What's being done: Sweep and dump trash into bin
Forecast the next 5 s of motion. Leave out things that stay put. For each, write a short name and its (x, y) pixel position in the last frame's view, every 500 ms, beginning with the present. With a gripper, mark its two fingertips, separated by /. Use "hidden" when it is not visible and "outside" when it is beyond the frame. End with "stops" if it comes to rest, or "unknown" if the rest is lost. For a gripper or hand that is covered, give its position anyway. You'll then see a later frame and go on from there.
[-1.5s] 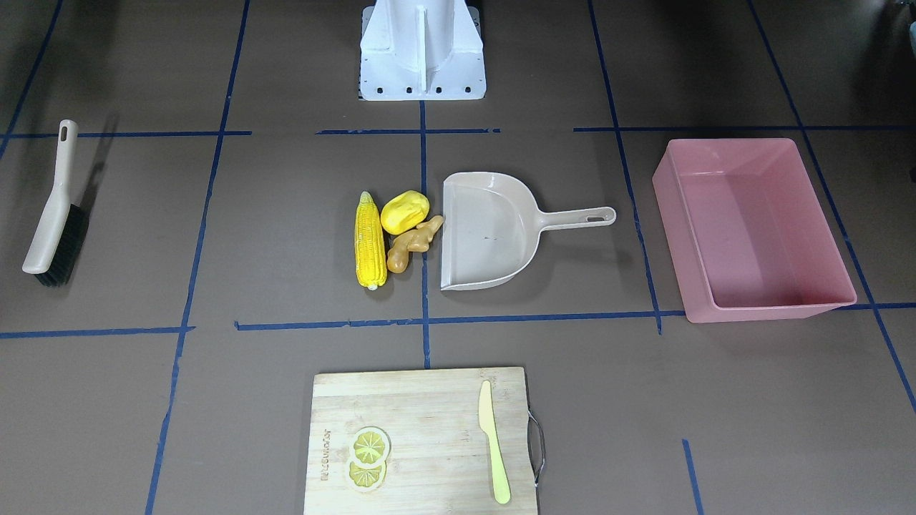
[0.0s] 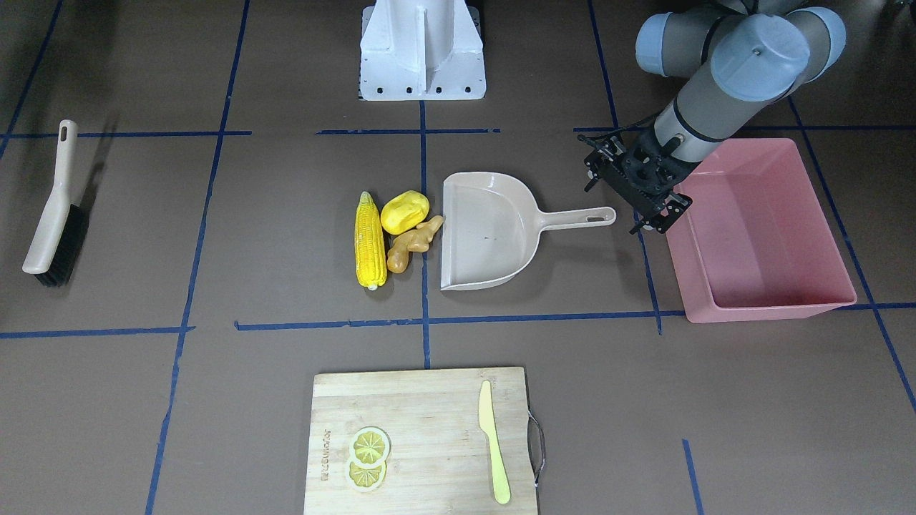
white brush with black bristles: (57, 215) (57, 215) (57, 215) (57, 215) (57, 215) (57, 215) (81, 213) (106, 212) (128, 211) (147, 210) (175, 208)
robot's left gripper: (625, 229)/(585, 190) (595, 226)/(569, 180) (589, 231)/(567, 185) (586, 232)/(564, 186) (581, 232)/(560, 187) (581, 234)/(559, 188) (582, 236)/(562, 191) (584, 237)/(576, 191) (582, 235)/(578, 191) (573, 233)/(570, 193) (568, 236)/(566, 207)
robot's right gripper: outside outside outside (73, 186)/(30, 182) (85, 169)/(41, 162) (100, 169)/(57, 163) (97, 171)/(81, 169) (133, 165)/(120, 166) (163, 167)/(150, 169) (177, 166)/(164, 168) (198, 165)/(185, 168)

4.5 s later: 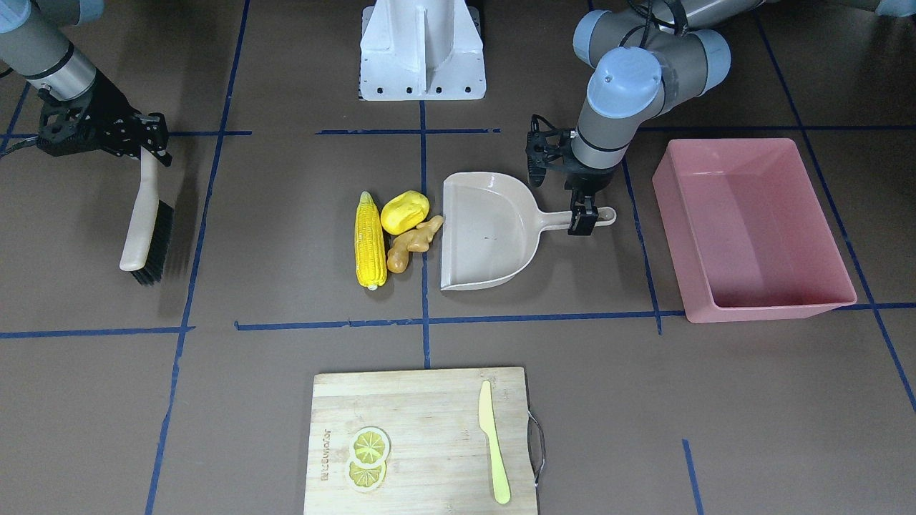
white brush with black bristles: (147, 210) (175, 208) (203, 206) (238, 206) (279, 205) (330, 202) (359, 201) (379, 200) (377, 197) (358, 190) (306, 189)
white dustpan: (501, 229) (500, 225) (499, 222) (495, 226) (490, 233) (484, 244) (463, 245) (445, 245) (438, 247) (431, 257) (423, 260)
yellow corn cob: (369, 242) (369, 242) (369, 242) (369, 242) (369, 242) (367, 242) (389, 248) (408, 253) (407, 253) (399, 262) (393, 264)
yellow lemon-like lump: (405, 212) (405, 212) (405, 212) (405, 212) (404, 212) (401, 212) (434, 226) (459, 237) (453, 238) (447, 246) (441, 248)
brown ginger root: (412, 242) (412, 242) (412, 242) (412, 242) (412, 242) (409, 242) (409, 268) (409, 289) (408, 292) (408, 305) (403, 308)
robot's left gripper: (573, 233)/(570, 193) (568, 236)/(566, 207) (565, 231)/(565, 217) (560, 235)/(559, 220) (558, 244)/(557, 230) (551, 250)/(549, 236) (525, 249)/(522, 235) (512, 246)/(509, 233) (507, 247)/(504, 233) (500, 248)/(494, 235) (496, 249)/(490, 236)
robot's right gripper: (177, 166)/(164, 168) (198, 165)/(185, 168) (227, 162)/(214, 164) (266, 159)/(254, 161) (313, 160)/(300, 161) (351, 158)/(338, 159) (383, 160)/(370, 161) (406, 161)/(393, 162) (405, 154)/(392, 155) (389, 147)/(376, 148) (351, 132)/(338, 132)

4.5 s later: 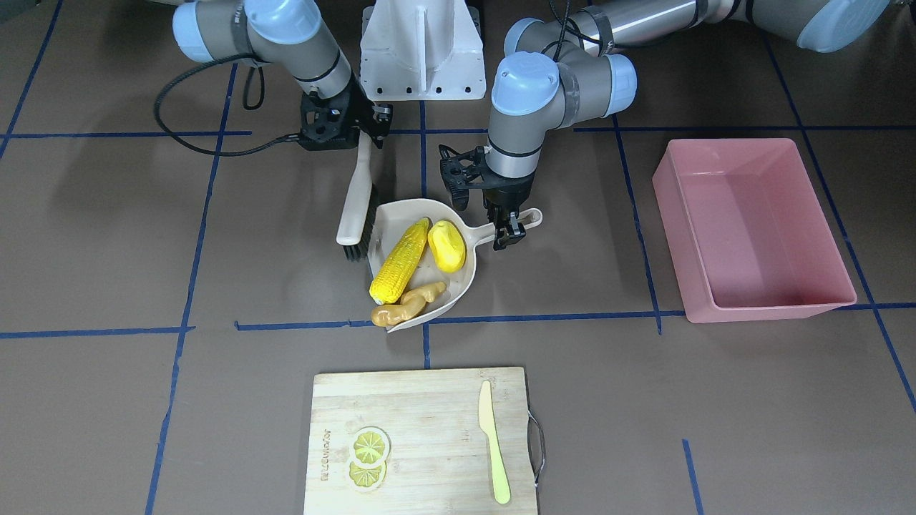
white brush with black bristles: (358, 190) (305, 189) (248, 193) (180, 204) (143, 210) (125, 211) (107, 212) (91, 212) (78, 212) (65, 213) (62, 213)
white dustpan: (431, 257) (423, 260) (436, 260) (493, 253) (578, 237) (678, 217) (779, 196) (816, 193) (837, 196) (857, 198) (848, 196)
yellow corn cob: (399, 262) (393, 264) (406, 263) (467, 253) (552, 237) (652, 217) (752, 197) (772, 187) (759, 176) (746, 165) (734, 168)
yellow lemon-like lump: (447, 246) (441, 248) (455, 246) (513, 238) (596, 222) (695, 201) (794, 180) (831, 178) (849, 182) (866, 186) (816, 199)
brown ginger root: (408, 305) (403, 308) (420, 308) (485, 300) (574, 284) (678, 261) (783, 239) (818, 235) (832, 237) (846, 238) (809, 253)
robot's left gripper: (500, 248)/(494, 235) (496, 249)/(490, 236) (492, 250)/(485, 237) (550, 245)/(542, 230) (677, 224)/(667, 209) (801, 201)/(789, 186) (868, 178)/(854, 164) (898, 177)/(885, 163) outside/(915, 168) outside outside
robot's right gripper: (389, 147)/(376, 148) (351, 132)/(337, 132) (292, 144)/(278, 143) (220, 156)/(206, 155) (177, 162)/(161, 162) (155, 165)/(140, 165) (146, 165)/(131, 164) (125, 160)/(109, 160) (109, 163)/(93, 163) stops

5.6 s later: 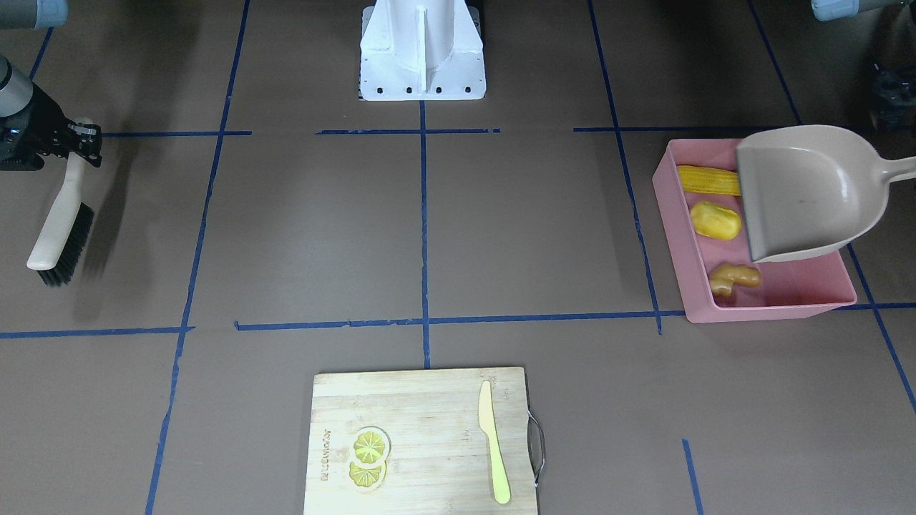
white dustpan: (822, 190) (679, 195) (558, 200) (499, 204) (494, 208) stops
robot's left gripper: outside (793, 206)/(786, 189) (615, 210)/(614, 194) (562, 209)/(561, 195) (558, 213)/(557, 199) (557, 214)/(556, 200) (560, 222)/(557, 195) (570, 217)/(565, 179) (634, 197)/(620, 160) (710, 194)/(686, 157) (791, 200)/(757, 161)

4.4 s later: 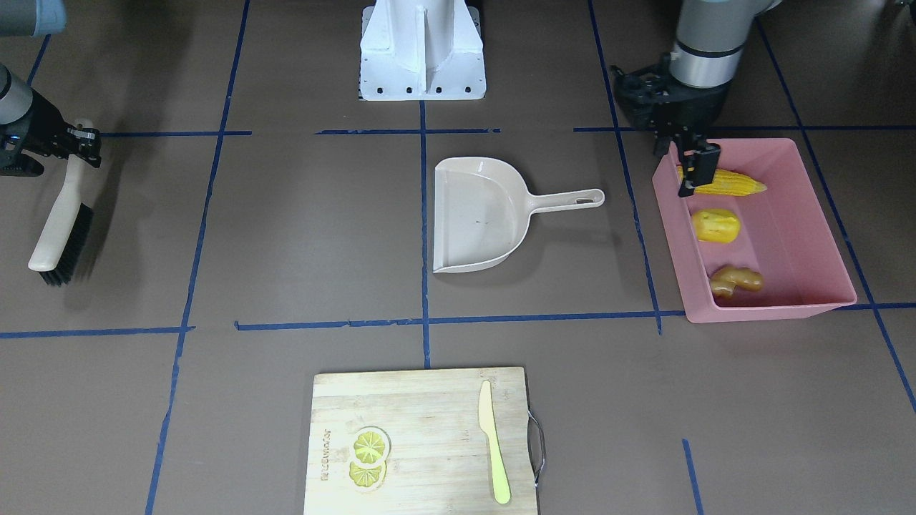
robot's left gripper: (683, 196)/(661, 158) (774, 197)/(743, 159) (828, 203)/(788, 163) (837, 203)/(796, 163) (864, 208)/(820, 168) outside/(907, 176) outside outside outside outside outside
robot's right gripper: (105, 166)/(90, 166) (103, 163)/(89, 163) (103, 162)/(88, 162) (101, 163)/(87, 163) (110, 159)/(77, 160) (58, 155)/(8, 154) outside outside outside outside outside

